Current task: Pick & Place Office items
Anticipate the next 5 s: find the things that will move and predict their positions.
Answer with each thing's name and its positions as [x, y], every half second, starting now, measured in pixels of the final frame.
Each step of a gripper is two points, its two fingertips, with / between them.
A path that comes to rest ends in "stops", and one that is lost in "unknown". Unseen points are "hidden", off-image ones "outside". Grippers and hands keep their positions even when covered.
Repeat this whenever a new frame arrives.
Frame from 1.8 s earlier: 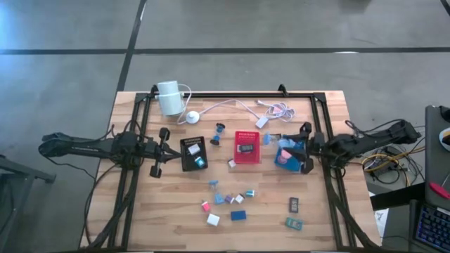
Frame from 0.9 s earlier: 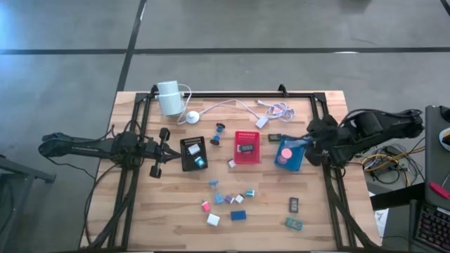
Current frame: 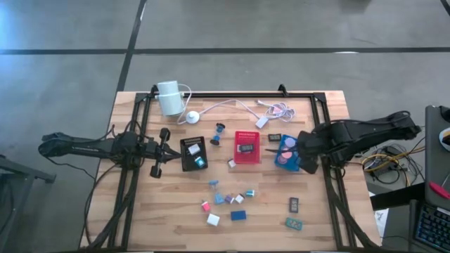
robot's right gripper: [305, 155]/[308, 147] [303, 152]/[306, 144] [298, 150]/[300, 142] [296, 154]/[297, 146] [294, 156]/[295, 148] [291, 155]/[293, 146] [292, 155]/[294, 145] [293, 157]/[295, 144] [295, 156]/[298, 142] [281, 147]/[285, 132] [281, 146]/[280, 134]

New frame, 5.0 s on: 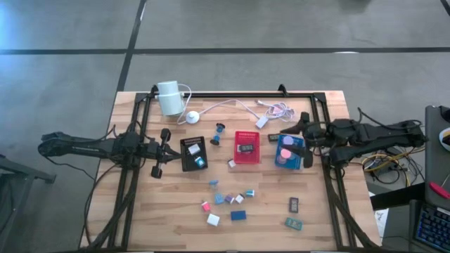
robot's left gripper: [184, 157]/[184, 157] [184, 154]/[184, 154] [185, 152]/[185, 153] [185, 150]/[185, 150] [184, 143]/[184, 144] [184, 142]/[184, 142] [184, 142]/[184, 143] stops
robot's right gripper: [281, 146]/[280, 134] [278, 151]/[277, 150] [278, 154]/[278, 154] [279, 155]/[279, 155] [278, 157]/[278, 157] [272, 161]/[272, 161] [262, 164]/[262, 164] [259, 173]/[259, 169] [251, 196]/[249, 184] [250, 199]/[249, 184] [245, 194]/[243, 180]

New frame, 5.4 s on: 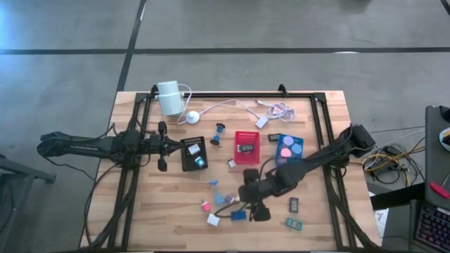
dark blue rectangular timer: [238, 215] [238, 215] hidden hidden hidden [234, 212] [253, 170] [275, 150] [281, 147] stops
robot's right gripper: [246, 209]/[243, 194] [244, 224]/[241, 209] [243, 224]/[241, 211] [243, 221]/[240, 210] [244, 220]/[242, 213] [240, 213]/[237, 206] [256, 171]/[254, 163] [276, 155]/[275, 148] stops

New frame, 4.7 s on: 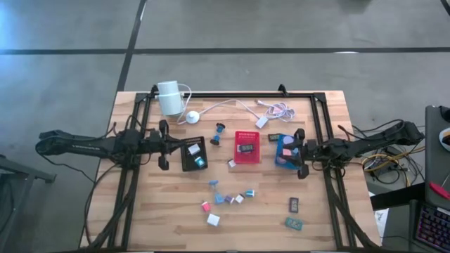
dark blue rectangular timer: [281, 148] [283, 146] [274, 138] [261, 143] [249, 148] [245, 150] [245, 151] [244, 154] stops
robot's right gripper: [279, 155]/[278, 148] [278, 152]/[278, 145] [271, 144]/[272, 137] [253, 147]/[254, 141] [248, 151]/[248, 145] [247, 155]/[247, 149] [250, 156]/[249, 150] [249, 158]/[249, 149] [246, 153]/[246, 144] [260, 147]/[259, 140] [282, 143]/[282, 143]

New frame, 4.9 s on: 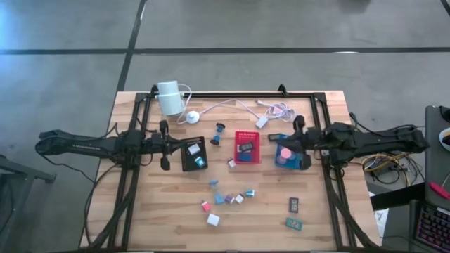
robot's left gripper: [188, 143]/[188, 143] [188, 143]/[188, 143] [188, 142]/[188, 142] [188, 142]/[188, 142] [188, 142]/[188, 142] [188, 142]/[188, 142] [192, 145]/[192, 145] [202, 171]/[202, 171] [215, 206]/[213, 213] [218, 211]/[213, 229] [215, 212]/[211, 229]
robot's right gripper: [278, 142]/[278, 142] [291, 142]/[291, 142] [290, 142]/[290, 142] [288, 146]/[288, 146] [288, 146]/[288, 146] [287, 146]/[287, 146] stops

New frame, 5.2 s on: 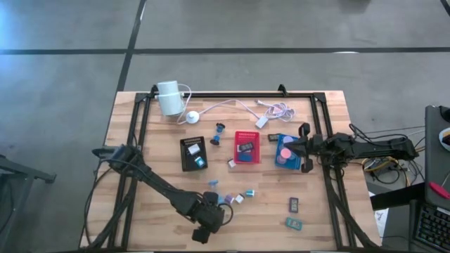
white charger block: hidden hidden hidden [202, 190] [192, 170] [181, 150] [178, 146] [178, 148] [177, 149] [176, 146] [176, 140]
robot's left gripper: [215, 212]/[211, 229] [215, 219]/[212, 227] [215, 220]/[212, 229] [205, 183]/[202, 193] [186, 149]/[186, 158] [180, 142]/[181, 151] [178, 142]/[179, 150] [178, 146]/[179, 155] [178, 146]/[179, 155] [177, 144]/[177, 153] [178, 135]/[180, 144]

